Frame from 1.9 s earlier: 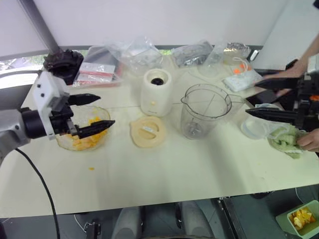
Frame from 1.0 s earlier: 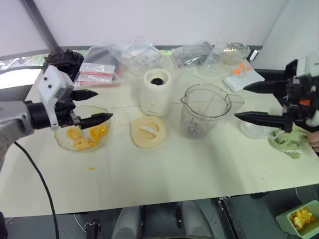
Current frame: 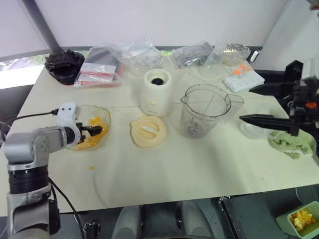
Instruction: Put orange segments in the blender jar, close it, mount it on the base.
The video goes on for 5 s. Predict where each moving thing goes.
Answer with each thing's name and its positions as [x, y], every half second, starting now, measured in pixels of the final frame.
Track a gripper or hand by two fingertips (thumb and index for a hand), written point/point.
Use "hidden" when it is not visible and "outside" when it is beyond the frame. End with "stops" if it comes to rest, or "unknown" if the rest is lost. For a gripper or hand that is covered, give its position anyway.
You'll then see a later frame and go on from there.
peeled orange segment: [98, 132] [98, 132] [98, 132] [98, 132] [98, 124] [113, 87] [143, 47] [164, 80] [186, 113] [199, 132] [199, 132]
left gripper: [83, 124]/[102, 129] [91, 126]/[108, 130] [101, 124]/[112, 127] [102, 128]/[110, 130] [95, 119]/[99, 121] [111, 78]/[114, 79] [140, 31]/[144, 33] [171, 54]/[177, 62] [203, 77]/[210, 91] [209, 85]/[218, 102] [162, 93]/[172, 109]
right gripper: [239, 117]/[249, 90] [239, 117]/[250, 90] [239, 115]/[250, 89] [238, 112]/[249, 85] [236, 111]/[247, 84] [235, 111]/[248, 85] [237, 111]/[254, 86] [243, 120]/[263, 95] [248, 128]/[273, 104] [258, 137]/[285, 117] [297, 138]/[318, 127]

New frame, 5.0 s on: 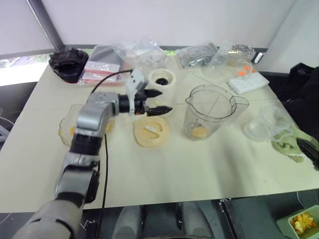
peeled orange segment: [199, 132] [199, 132] [196, 132] [196, 132] [196, 132] [195, 132] [193, 131] [193, 131] [194, 131] stops
clear blender jar: [208, 112] [208, 112] [205, 112] [204, 112] [204, 112] [203, 111] [199, 111] [200, 111] [201, 111] [203, 111] [204, 112]
translucent measuring cup: [267, 123] [267, 123] [263, 122] [263, 121] [265, 123] [268, 122] [260, 114] [261, 88] [263, 63] [256, 55] [245, 64]
green cloth: [294, 142] [294, 142] [291, 140] [291, 140] [291, 139] [290, 137] [286, 134] [287, 134] [289, 134] [291, 135] [292, 135]
left gripper: [162, 93]/[172, 109] [159, 114]/[169, 130] [161, 112]/[171, 130] [161, 111]/[172, 129] [161, 111]/[172, 129] [159, 110]/[170, 128] [150, 112]/[162, 127] [149, 111]/[162, 127] [149, 111]/[162, 126] [151, 108]/[164, 123] [154, 105]/[168, 121]
right gripper: [297, 138]/[318, 127] [286, 138]/[310, 134] [283, 132]/[303, 129] [278, 129]/[295, 126] [283, 129]/[290, 126] [284, 125]/[288, 121] [276, 117]/[281, 113] [281, 89]/[286, 83] [286, 61]/[291, 53] [279, 48]/[282, 40] [267, 54]/[271, 46]

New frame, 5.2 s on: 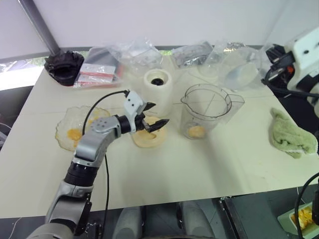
translucent measuring cup: [241, 69] [241, 74] [246, 75] [262, 81] [274, 94] [267, 102] [261, 111] [259, 115] [260, 115] [264, 117] [264, 117]
left gripper: [156, 104]/[169, 120] [156, 104]/[169, 119] [156, 103]/[170, 118] [156, 102]/[170, 118] [154, 104]/[169, 119] [153, 105]/[167, 119] [151, 106]/[166, 120] [149, 107]/[162, 122] [144, 108]/[152, 126] [145, 111]/[148, 126] [150, 120]/[150, 132]
right gripper: [264, 58]/[267, 50] [263, 64]/[266, 57] [268, 67]/[272, 60] [283, 80]/[287, 73] [292, 99]/[297, 94] [283, 108]/[293, 104] [275, 116]/[290, 114] [272, 120]/[292, 118] [271, 118]/[297, 114] [254, 120]/[281, 111] [241, 122]/[267, 112]

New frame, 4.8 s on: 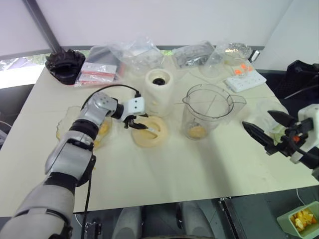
peeled orange segment: [197, 132] [197, 132] [197, 132] [197, 132] [197, 132] [197, 132] [198, 132] [183, 135] [168, 143] stops
clear blender jar: [205, 112] [205, 112] [205, 112] [205, 112] [205, 112] [205, 112] [205, 112] [188, 115] [169, 121] stops
pale yellow blender lid: [150, 131] [150, 131] [151, 129] [153, 128] [154, 126] [155, 121] [148, 111] [154, 61] [178, 82] [168, 107] [171, 110]
left gripper: [148, 116]/[149, 128] [152, 125]/[152, 137] [154, 123]/[155, 133] [155, 121]/[158, 129] [156, 118]/[159, 125] [157, 113]/[160, 120] [148, 103]/[153, 110] [153, 49]/[160, 59] [181, 69]/[186, 80] [172, 96]/[175, 106] [176, 100]/[179, 109]
right gripper: [242, 121]/[268, 111] [240, 123]/[266, 113] [237, 120]/[262, 111] [235, 116]/[259, 110] [229, 113]/[252, 109] [220, 108]/[242, 104] [221, 104]/[228, 102] [205, 107]/[211, 105] [187, 112]/[192, 110] [187, 114]/[192, 111] [189, 116]/[194, 114]
human hand on the right: outside outside outside outside outside outside outside outside [309, 224]/[314, 236] [311, 100]/[315, 97] [302, 143]/[307, 142]

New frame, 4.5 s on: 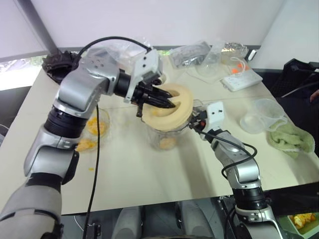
peeled orange segment: [167, 143] [169, 144] [171, 144] [172, 144] [172, 144] [169, 143] [183, 115] [182, 70] [164, 66] [155, 72] [155, 75]
clear blender jar: [168, 121] [170, 123] [172, 124] [173, 125] [172, 124] [170, 122] [185, 91] [185, 44] [164, 41] [154, 48] [154, 51]
pale yellow blender lid: [168, 107] [171, 110] [175, 114] [176, 114] [173, 113] [169, 113] [186, 76] [186, 15] [165, 7] [153, 14] [154, 22]
left gripper: [172, 96]/[175, 106] [176, 100]/[179, 109] [180, 104]/[183, 112] [181, 105]/[184, 112] [181, 102]/[185, 106] [154, 72]/[169, 77] [125, 109]/[143, 119] [126, 124]/[144, 134] [126, 127]/[145, 137] [124, 129]/[144, 139] [125, 130]/[145, 139]
right gripper: [187, 114]/[192, 111] [189, 116]/[194, 114] [191, 119]/[196, 116] [192, 120]/[197, 117] [190, 118]/[195, 115] [188, 116]/[193, 113] [207, 87]/[212, 83] [211, 27]/[216, 24] [189, 25]/[194, 22] [177, 34]/[181, 31] [176, 40]/[181, 37]
human hand on the right: [311, 100]/[315, 97] [302, 143]/[307, 142] [294, 185]/[299, 188] [293, 203]/[299, 208] [295, 203]/[301, 209] [292, 199]/[298, 205] [294, 199]/[301, 206] outside outside outside outside

